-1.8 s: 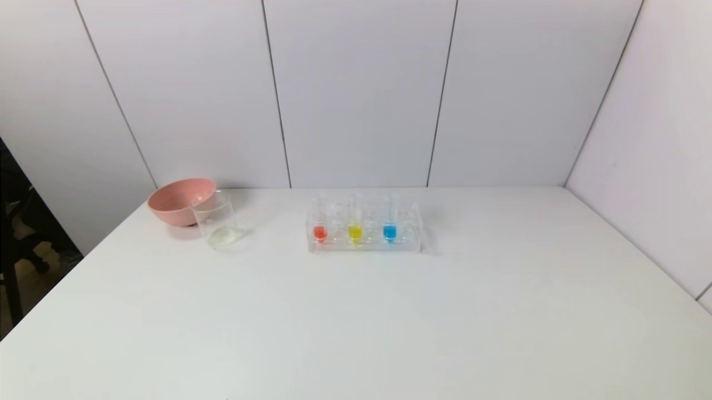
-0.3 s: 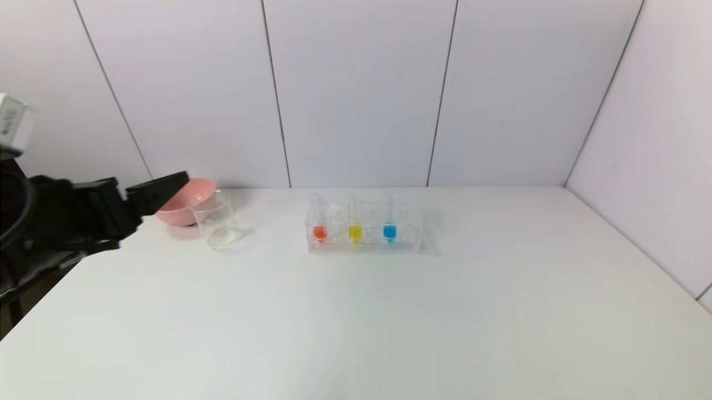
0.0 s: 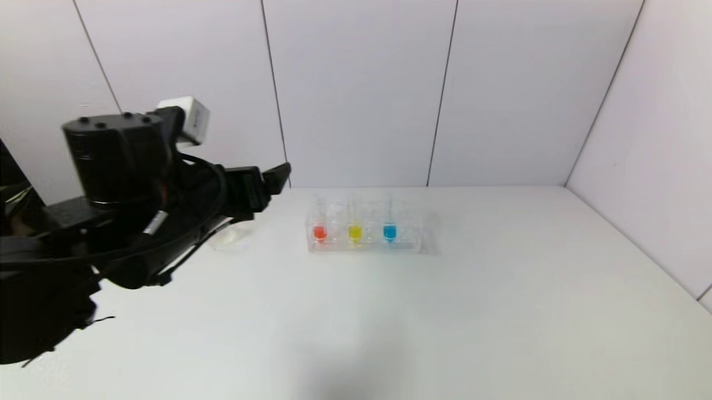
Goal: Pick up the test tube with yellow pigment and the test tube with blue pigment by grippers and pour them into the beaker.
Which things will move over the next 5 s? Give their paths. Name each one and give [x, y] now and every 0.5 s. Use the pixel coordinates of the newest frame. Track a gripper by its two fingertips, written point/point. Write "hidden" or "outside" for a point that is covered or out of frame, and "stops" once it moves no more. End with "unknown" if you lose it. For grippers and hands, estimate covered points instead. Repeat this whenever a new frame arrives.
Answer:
robot's left gripper: [214, 165]/[275, 158] [296, 188]/[352, 187] [321, 199]/[372, 199] [327, 206]/[374, 207] [327, 210]/[373, 210] [326, 209]/[371, 210] [326, 210]/[371, 210] [325, 210]/[371, 210] [325, 210]/[370, 210] [325, 208]/[370, 208] [325, 205]/[369, 205]

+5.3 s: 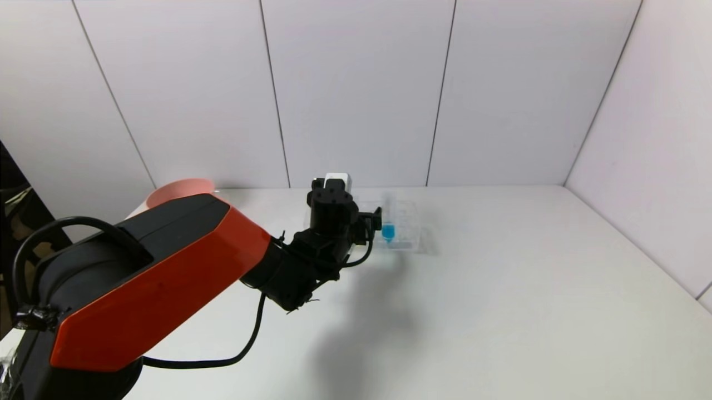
test tube with yellow pigment: hidden [355, 220] [355, 220] [355, 220] [354, 220] [352, 216] [349, 207] hidden hidden [267, 150] [217, 158]
robot's left gripper: [326, 203]/[369, 203] [324, 201]/[364, 200] [335, 202]/[347, 201] [334, 202]/[346, 202] [334, 202]/[346, 201] [333, 198]/[346, 198] [337, 184]/[350, 184] [342, 173]/[356, 174] [342, 160]/[356, 161] [288, 128]/[304, 128] [197, 126]/[214, 125]

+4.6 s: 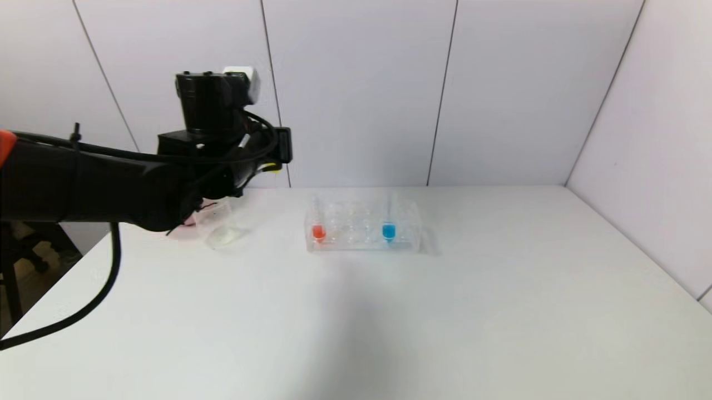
test tube with yellow pigment: [267, 150] [205, 160] [143, 171] [107, 176] [125, 169] [131, 163] [133, 161] [139, 172] [141, 178] stops
robot's left gripper: [269, 126]/[285, 126] [183, 129]/[200, 129] [120, 149]/[139, 148] [96, 163]/[114, 163] [119, 146]/[135, 148] [134, 143]/[147, 148] [143, 143]/[152, 152] [151, 152]/[155, 164] [157, 177]/[158, 189] [161, 174]/[161, 187] [164, 173]/[163, 186]

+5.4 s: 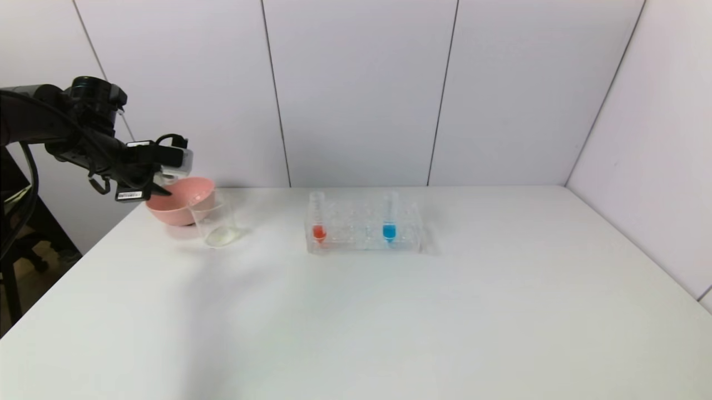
test tube with yellow pigment: [146, 181] [143, 187] [142, 189] [142, 191] [146, 193] [151, 196] [154, 197] [156, 197] [159, 198] [163, 198] [166, 197]
robot's left gripper: [167, 172]/[166, 185] [166, 181]/[164, 194] [166, 185]/[165, 198] stops

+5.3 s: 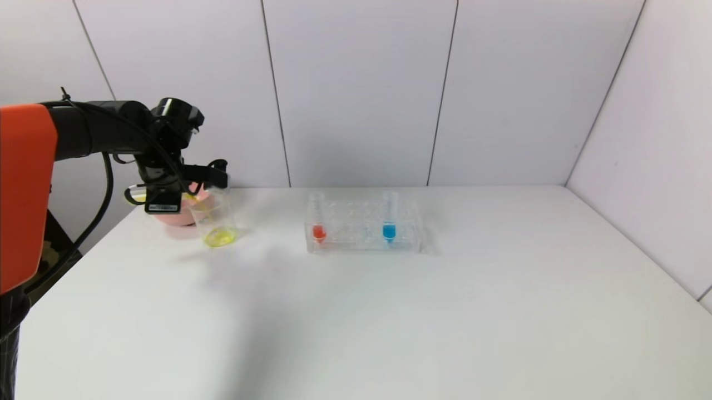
test tube with yellow pigment: [168, 197] [172, 194] [171, 192] [171, 192] [170, 191] [166, 179] [161, 150] [162, 156] [176, 194] [187, 203] [187, 203]
robot's left gripper: [169, 186]/[168, 199] [169, 182]/[168, 195] [169, 181]/[167, 194] [167, 180]/[165, 193] [167, 180]/[166, 192] [167, 175]/[169, 187] [172, 132]/[184, 138] [162, 143]/[175, 143] [160, 154]/[178, 154] [140, 146]/[185, 147] [106, 110]/[161, 111]

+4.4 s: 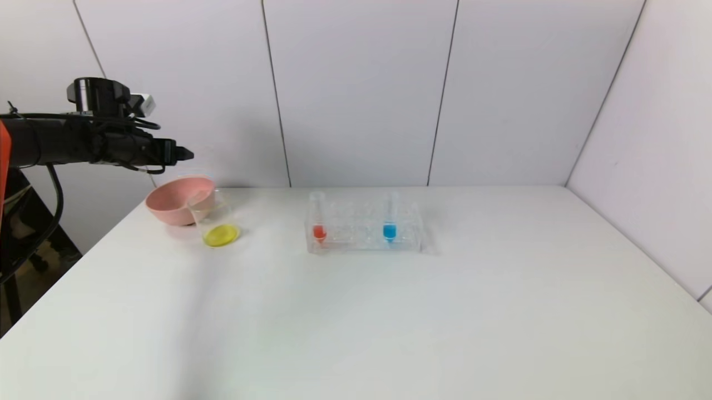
robot's left gripper: [147, 150]/[187, 151] [114, 114]/[167, 116] [60, 91]/[129, 91] [36, 106]/[113, 91] [83, 126]/[154, 111] [188, 160]/[252, 153] [270, 176]/[333, 172] [314, 184]/[372, 183] [344, 188]/[398, 189] [358, 194]/[409, 196] [362, 195]/[409, 197]

